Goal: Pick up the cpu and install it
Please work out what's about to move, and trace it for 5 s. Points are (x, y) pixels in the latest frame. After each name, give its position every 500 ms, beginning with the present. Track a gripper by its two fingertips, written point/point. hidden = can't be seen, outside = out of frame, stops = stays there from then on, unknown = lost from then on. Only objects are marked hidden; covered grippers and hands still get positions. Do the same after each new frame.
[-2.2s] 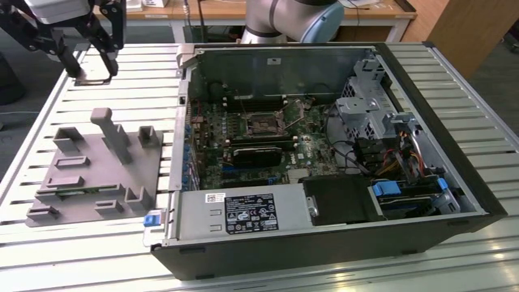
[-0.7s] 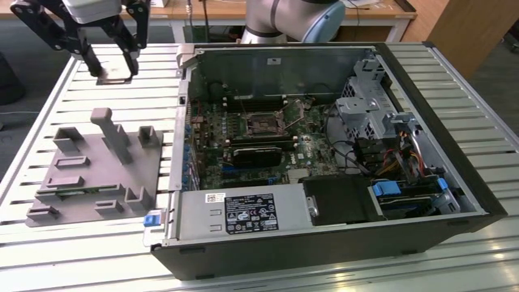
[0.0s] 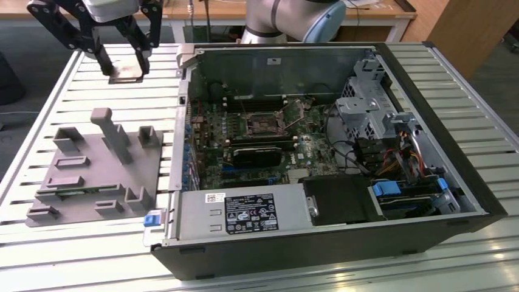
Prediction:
square silver CPU: (126, 71) (134, 70) (141, 70) (146, 69) (151, 69) (155, 69) (160, 68) (164, 68) (167, 68) (170, 68) (173, 67)
gripper: (147, 92)/(116, 94) (155, 91)/(124, 93) (162, 90)/(131, 92) (167, 90)/(136, 92) (171, 89)/(140, 91) (175, 89)/(144, 91) (179, 88)/(148, 90) (182, 88)/(152, 90) (186, 88)/(156, 90) (189, 87)/(158, 89) (192, 87)/(162, 89)

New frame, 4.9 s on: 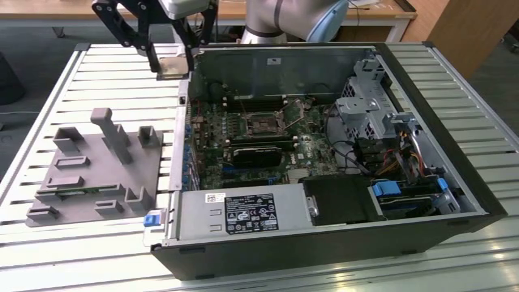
square silver CPU: (173, 67) (175, 67) (179, 66) (186, 64) (196, 62) (210, 61) (221, 60) (230, 59) (239, 58) (246, 57) (250, 57)
gripper: (191, 87)/(161, 89) (194, 87)/(164, 89) (196, 86)/(166, 87) (201, 82)/(172, 84) (211, 80)/(182, 82) (224, 79)/(195, 81) (235, 78)/(207, 80) (244, 76)/(216, 78) (253, 75)/(226, 76) (261, 73)/(234, 75) (269, 71)/(242, 73)

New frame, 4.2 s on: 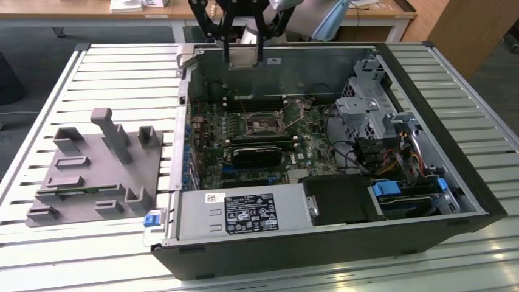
square silver CPU: (243, 58) (248, 57) (252, 57) (257, 56) (261, 56) (263, 57) stops
gripper: (256, 74)/(229, 76) (264, 72)/(238, 74) (271, 71)/(245, 72) (274, 71)/(248, 72) (275, 72)/(248, 73) (276, 73)/(249, 72) (276, 75)/(250, 72) (277, 76)/(251, 72) stops

